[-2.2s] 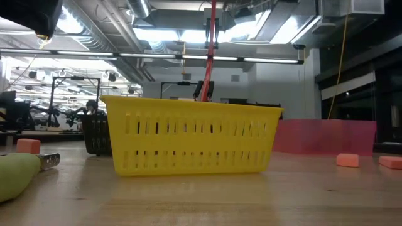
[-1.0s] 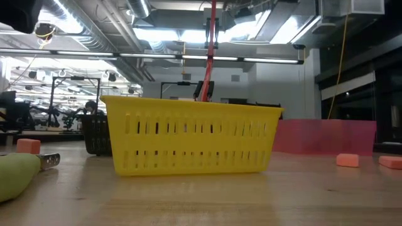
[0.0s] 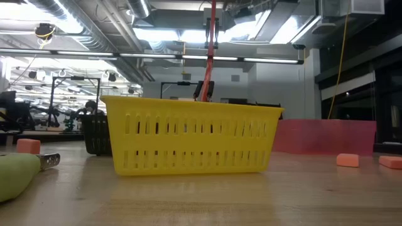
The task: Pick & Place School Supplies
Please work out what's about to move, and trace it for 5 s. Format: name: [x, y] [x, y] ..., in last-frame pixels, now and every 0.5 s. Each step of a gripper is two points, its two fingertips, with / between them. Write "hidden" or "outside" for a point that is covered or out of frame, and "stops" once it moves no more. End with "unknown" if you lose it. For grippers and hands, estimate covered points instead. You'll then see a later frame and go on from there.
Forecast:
yellow and green crayon box: hidden hidden hidden hidden hidden hidden [5, 146] [14, 145] [20, 154] stops
green-handled metal tool: [19, 172] [19, 172] [19, 172] [19, 172] [19, 172] [19, 172] [19, 172] [23, 179] [38, 182] stops

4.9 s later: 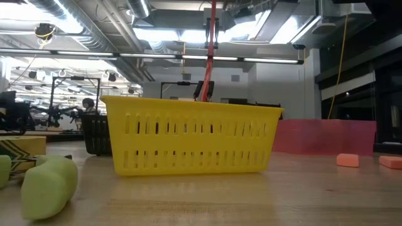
yellow and green crayon box: [17, 154] hidden hidden hidden [3, 148] [3, 148] [13, 148] [38, 151] [46, 151] [48, 151] [49, 152]
robot's left gripper: outside outside outside outside outside outside outside outside outside [24, 143]/[37, 137] [33, 144]/[41, 141]

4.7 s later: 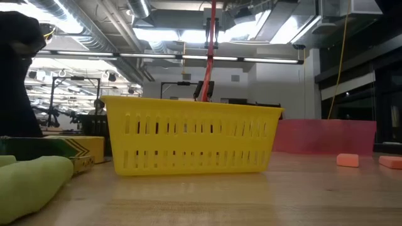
yellow plastic basket: [192, 136] [192, 136] [192, 136] [195, 136] [199, 136] [213, 136] [222, 136] stops
yellow and green crayon box: [48, 151] [50, 152] [52, 153] [56, 153] [60, 154] [66, 110] [89, 47] [135, 11] [185, 7] [200, 5] [215, 17]
robot's left gripper: [25, 146]/[42, 140] [38, 141]/[41, 140] [41, 135]/[44, 133] [51, 146]/[64, 142] [66, 147]/[67, 147] [67, 124]/[67, 124] [96, 36]/[96, 36] outside outside outside outside

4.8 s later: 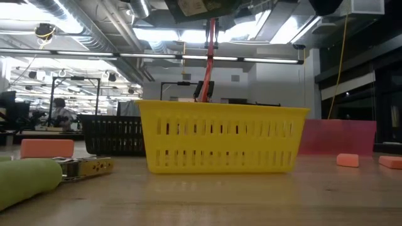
yellow and green crayon box: [203, 6] [233, 34] [263, 62] [282, 87] [282, 105] [283, 124] [283, 127] stops
robot's left gripper: outside outside outside outside outside outside outside outside outside outside [32, 80]/[25, 80]
robot's right gripper: outside outside outside [304, 51]/[304, 51] [300, 58]/[300, 58] [307, 90]/[307, 90] [293, 93]/[301, 92] [269, 30]/[275, 35] outside outside outside

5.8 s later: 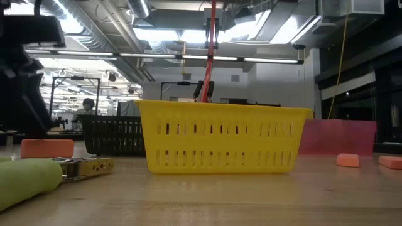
orange-pink eraser: [47, 149] [50, 141] [53, 101] [91, 102] [128, 104] [124, 146] stops
robot's left gripper: [53, 128]/[46, 137] [54, 152]/[51, 157] [58, 108]/[57, 108] [145, 87]/[147, 87] [138, 104]/[142, 104] [134, 71]/[143, 71] outside outside outside outside outside
robot's right gripper: outside outside outside outside outside outside outside outside/[400, 131] [397, 141]/[387, 136] outside/[399, 151] outside

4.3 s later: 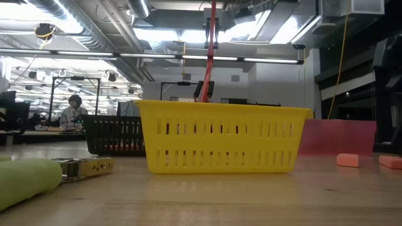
orange-pink eraser: [392, 162] [386, 162] [384, 163] [385, 162] [385, 159] [385, 157] [386, 155] hidden hidden hidden hidden
robot's right gripper: outside/[394, 143] outside outside [382, 123]/[389, 127] [382, 148]/[388, 147] [382, 163]/[395, 162] [377, 79]/[378, 83] outside outside outside outside

